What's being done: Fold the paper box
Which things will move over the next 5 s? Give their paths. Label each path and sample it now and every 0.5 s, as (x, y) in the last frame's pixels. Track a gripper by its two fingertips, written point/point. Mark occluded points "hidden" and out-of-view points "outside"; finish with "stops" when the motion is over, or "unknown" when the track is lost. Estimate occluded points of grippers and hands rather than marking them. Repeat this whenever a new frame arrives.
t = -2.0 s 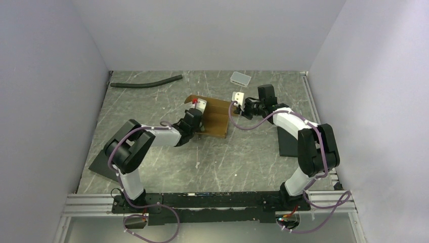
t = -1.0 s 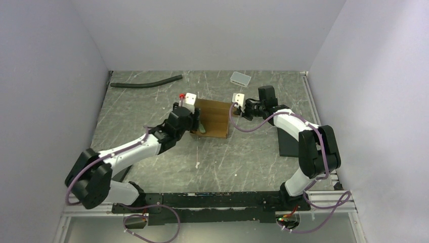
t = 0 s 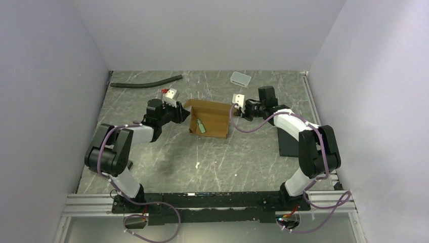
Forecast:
brown cardboard box: (211, 119) (209, 118) (211, 120) (212, 121) (211, 122) (210, 123) (207, 124) (205, 124) (203, 123) (200, 121) (200, 121)
small green tube: (201, 126) (200, 125) (203, 126) (202, 125) (202, 125) (201, 125) (199, 128) (197, 130) stops
robot's left gripper: (186, 111)/(190, 113) (191, 114)/(194, 116) (174, 107)/(187, 114) (202, 92)/(208, 108) (209, 106)/(210, 111) (208, 112)/(208, 112) (207, 115)/(207, 115) (204, 117)/(204, 117) (200, 114)/(200, 114) (196, 112)/(196, 112) (195, 111)/(195, 111)
robot's right gripper: (234, 114)/(234, 114) (232, 116)/(232, 116) (236, 115)/(236, 114) (235, 116)/(235, 115) (234, 116)/(234, 116) (234, 116)/(234, 115) (231, 119)/(231, 117) (231, 120)/(234, 113) (229, 121)/(232, 109) (225, 112)/(227, 100) (218, 108)/(218, 100)

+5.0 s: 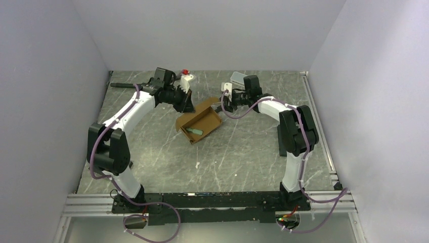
brown cardboard box: (200, 121) (199, 121) (198, 121) (198, 121) (198, 121) (197, 122) (197, 122) (197, 123) (198, 123) (198, 127) (199, 130)
small green tube: (194, 131) (194, 132) (193, 132) (193, 133) (194, 134) (195, 136) (196, 138) (196, 138) (196, 139) stops
robot's right gripper: (218, 108)/(218, 101) (216, 108)/(216, 108) (215, 110)/(215, 109) (215, 110)/(215, 110) (215, 110)/(215, 110) (215, 112)/(215, 112) (214, 113)/(214, 112) (213, 114)/(213, 114) (212, 115)/(212, 114) (212, 119)/(212, 118) (213, 123)/(213, 123)

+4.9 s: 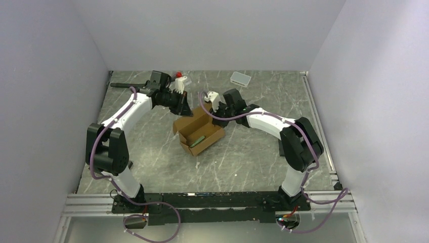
brown cardboard box: (199, 130) (201, 132) (201, 132) (202, 132) (200, 131) (197, 130) (198, 131) (198, 131) (198, 132) (200, 131) (215, 124)
robot's left gripper: (193, 115)/(193, 115) (196, 118)/(196, 118) (196, 119)/(196, 119) (199, 120)/(199, 120) (198, 122)/(199, 122) (196, 124)/(201, 126) (195, 125)/(200, 127) (196, 125)/(201, 127) (195, 125)/(200, 127) (180, 110)/(190, 113) (172, 114)/(185, 113)
robot's right gripper: (212, 123)/(213, 123) (211, 125)/(214, 120) (220, 124)/(221, 118) (221, 159)/(221, 158) (211, 135)/(211, 135) (209, 132)/(209, 129) (217, 129)/(216, 124) (213, 129)/(207, 110) (210, 135)/(202, 120) (210, 131)/(206, 121) (221, 131)/(225, 125)

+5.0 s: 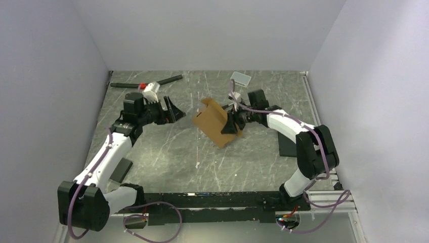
brown cardboard box: (217, 123) (215, 138) (216, 138) (217, 137) (215, 137) (210, 137) (205, 137) (204, 136) stops
robot's left gripper: (173, 115)/(185, 114) (189, 137)/(200, 130) (194, 142)/(205, 136) (197, 141)/(206, 136) (202, 139)/(207, 136) (195, 136)/(200, 133) (188, 129)/(195, 127) (174, 124)/(187, 120) (181, 131)/(190, 126) (187, 137)/(193, 134) (189, 135)/(194, 133)
robot's right gripper: (221, 132)/(225, 128) (214, 142)/(219, 146) (212, 136)/(222, 141) (224, 129)/(236, 131) (215, 137)/(219, 137) (206, 141)/(210, 141) (217, 137)/(224, 124) (221, 168)/(215, 152) (214, 160)/(210, 152) (212, 155)/(211, 154) (212, 151)/(212, 150)

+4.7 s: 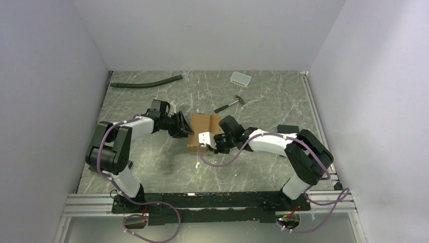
robot's left gripper: (188, 136)/(193, 133) (189, 136)/(194, 133) (192, 136)/(196, 133) (192, 136)/(197, 133) (192, 136)/(197, 133) (192, 136)/(197, 133) (193, 136)/(198, 133) (196, 135)/(200, 132) (194, 135)/(200, 132) (188, 124)/(198, 122) (193, 124)/(204, 125)
robot's right gripper: (213, 151)/(213, 151) (212, 150)/(212, 150) (211, 152)/(211, 152) (213, 151)/(213, 151) (213, 151)/(213, 151) (213, 151)/(213, 151) (212, 151)/(212, 151) (210, 149)/(210, 149) (212, 148)/(215, 137) (233, 122)/(240, 113) (226, 118)/(230, 114)

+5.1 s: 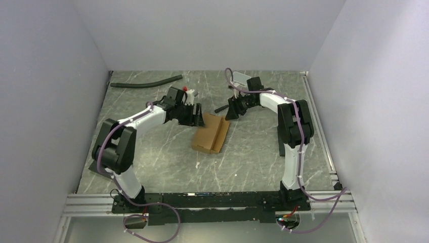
robot's left gripper: (194, 125)/(205, 126) (183, 129)/(190, 127) (195, 152)/(201, 148) (194, 145)/(201, 141) (196, 121)/(201, 118) (163, 104)/(177, 99) (193, 131)/(205, 136) (186, 148)/(197, 143) (194, 143)/(203, 136) (186, 135)/(196, 127) (195, 137)/(206, 143)
robot's right gripper: (225, 119)/(229, 116) (222, 107)/(227, 101) (212, 116)/(216, 112) (220, 120)/(222, 119) (221, 142)/(226, 141) (228, 141)/(233, 135) (234, 142)/(228, 124) (231, 137)/(227, 121) (231, 141)/(228, 131) (232, 148)/(230, 135) (225, 144)/(219, 129)

